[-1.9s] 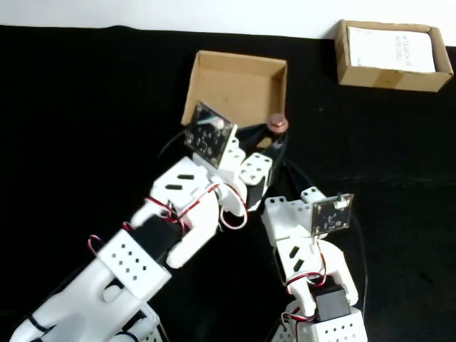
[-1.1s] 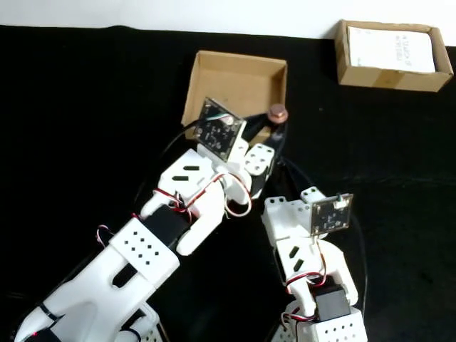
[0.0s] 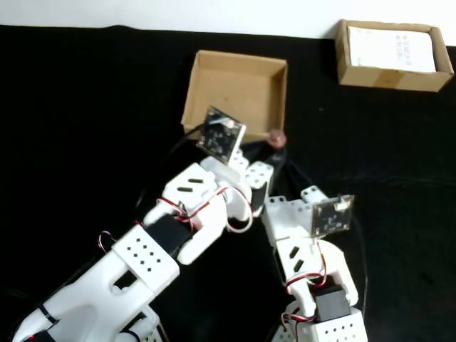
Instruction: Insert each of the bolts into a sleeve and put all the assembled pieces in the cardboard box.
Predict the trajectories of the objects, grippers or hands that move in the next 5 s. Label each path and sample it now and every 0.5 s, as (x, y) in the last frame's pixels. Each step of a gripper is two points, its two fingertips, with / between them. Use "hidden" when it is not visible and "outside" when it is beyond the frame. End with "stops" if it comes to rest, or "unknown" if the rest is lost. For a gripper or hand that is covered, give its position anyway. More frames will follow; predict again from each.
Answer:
open square cardboard box: (235, 99) (235, 99) (235, 99) (235, 99) (235, 99) (238, 101) (241, 107) (242, 110) (242, 110) (240, 106) (236, 101)
copper bolt: (276, 145) (283, 153) (309, 136) (323, 61) hidden hidden hidden hidden hidden hidden hidden
black sleeve: (279, 161) (283, 160) (309, 143) (321, 67) hidden hidden (235, 138) hidden hidden hidden hidden
left gripper: (271, 143)/(281, 148) (262, 152)/(277, 164) (212, 160)/(240, 189) (133, 171)/(142, 173) (101, 185)/(108, 186) (97, 197)/(103, 198) stops
right gripper: (273, 162)/(286, 160) (277, 161)/(291, 159) (300, 142)/(317, 141) (313, 66)/(329, 66) (261, 75)/(274, 68) (240, 115)/(250, 103) (235, 126)/(247, 112) (232, 145)/(248, 133) (234, 164)/(250, 151) (236, 167)/(250, 154) (237, 168)/(248, 156)

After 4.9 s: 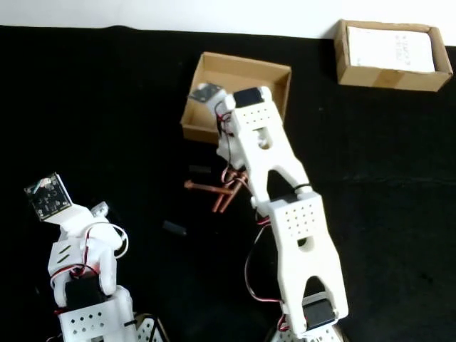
black sleeve: hidden hidden hidden hidden hidden (412, 250) (443, 257) hidden hidden hidden hidden
left gripper: (98, 198)/(104, 199) (98, 198)/(104, 199) (98, 198)/(104, 199) (98, 198)/(104, 199) (111, 187)/(118, 188) (154, 184)/(162, 186) (203, 195)/(215, 201) (230, 189)/(247, 198) (238, 185)/(255, 196) (236, 185)/(252, 197) (240, 179)/(252, 187)
right gripper: (237, 168)/(248, 156) (239, 167)/(249, 157) (251, 136)/(261, 127) (304, 118)/(318, 111) (354, 195)/(369, 195) (406, 247)/(418, 254) (440, 255)/(450, 265) (443, 256)/(451, 266) (442, 253)/(451, 264) stops

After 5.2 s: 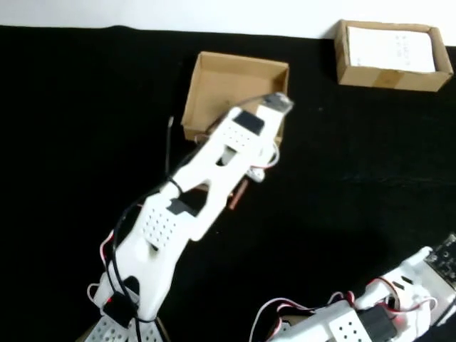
copper bolt: (242, 188) (248, 147) (249, 85) (228, 160) (270, 113) (281, 120) (288, 126) (290, 128) (292, 140) (291, 159) (298, 144)
black sleeve: hidden (406, 212) (337, 182) (296, 176) (292, 172) (293, 169) (293, 167) (293, 167) (293, 167) (291, 170) (298, 151)
left gripper: (242, 175)/(252, 180) (248, 135)/(258, 140) (244, 83)/(256, 89) (222, 156)/(234, 162) (263, 104)/(276, 112) (274, 111)/(288, 119) (281, 116)/(295, 125) (284, 119)/(297, 128) (286, 134)/(299, 141) (279, 157)/(301, 173) (225, 181)/(244, 193)
right gripper: (444, 249)/(452, 260) (399, 210)/(413, 216) (329, 184)/(345, 184) (288, 179)/(304, 177) (284, 175)/(301, 173) (285, 172)/(301, 170) (285, 170)/(301, 168) (285, 170)/(301, 168) (285, 170)/(301, 168) (284, 172)/(300, 170) (290, 151)/(307, 150)

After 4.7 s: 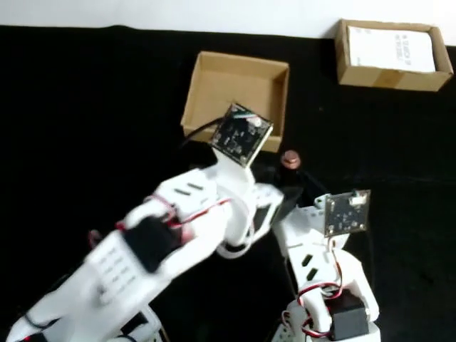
copper bolt: (290, 166) (304, 129) (269, 74) hidden hidden hidden hidden hidden (239, 114) (239, 114) hidden
black sleeve: (290, 172) (303, 136) (270, 82) hidden hidden hidden hidden hidden (233, 113) (233, 113) hidden
left gripper: (274, 167)/(303, 188) (192, 190)/(204, 196) (112, 183)/(120, 184) (86, 197)/(92, 197) (83, 200)/(89, 200) stops
right gripper: (283, 174)/(299, 172) (294, 136)/(312, 135) (263, 84)/(278, 80) (236, 101)/(244, 90) (232, 116)/(235, 102) (226, 133)/(235, 117) (216, 150)/(229, 135) (206, 163)/(216, 149) (196, 176)/(204, 162) (199, 167)/(206, 155) (228, 112)/(239, 103)

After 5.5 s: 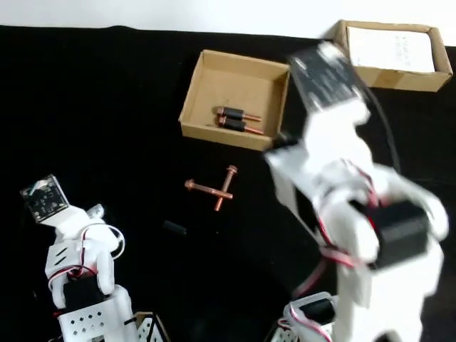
copper bolt: (225, 187) (225, 187) (225, 187) (225, 187) (225, 187) (225, 187) (230, 165) (236, 130) (233, 142) (211, 175) (227, 166)
black sleeve: (284, 139) (387, 187) hidden hidden hidden hidden hidden (405, 202) (303, 184) (289, 187) (286, 182)
left gripper: (95, 202)/(102, 203) (130, 180)/(138, 182) (184, 177)/(197, 181) (217, 174)/(234, 178) (220, 171)/(237, 175) (224, 176)/(236, 180) (227, 151)/(238, 154) (233, 110)/(245, 114) (226, 124)/(244, 133) (203, 167)/(218, 175) (220, 159)/(234, 166)
right gripper: (276, 143)/(292, 136) (378, 185)/(395, 190) outside outside outside outside outside (398, 199)/(412, 206) (295, 186)/(311, 184) (281, 188)/(297, 186) (278, 183)/(294, 181)

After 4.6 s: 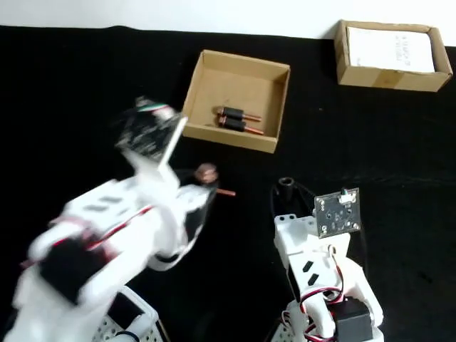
copper bolt: (206, 182) (233, 162) (259, 142) (281, 129) (282, 143) (285, 138) (293, 107) (301, 75) (294, 83) (285, 100) (275, 117)
black sleeve: (286, 187) (286, 180) (286, 173) (286, 167) (285, 167) (287, 153) (293, 118) (300, 83) (294, 87) (284, 100) (275, 113)
left gripper: (198, 175)/(213, 183) (225, 154)/(240, 162) (252, 134)/(266, 141) (274, 120)/(287, 128) (275, 137)/(288, 144) (252, 150)/(264, 155) (193, 158)/(203, 160) (134, 165)/(143, 166) (119, 175)/(127, 176) (115, 186)/(123, 187) (111, 197)/(118, 199)
right gripper: (278, 189)/(294, 187) (278, 182)/(294, 180) (278, 175)/(294, 172) (278, 169)/(294, 166) (278, 169)/(293, 165) (280, 154)/(295, 151) (286, 118)/(302, 116) (292, 83)/(309, 82) (269, 97)/(286, 92) (240, 123)/(257, 115) (210, 150)/(227, 137)

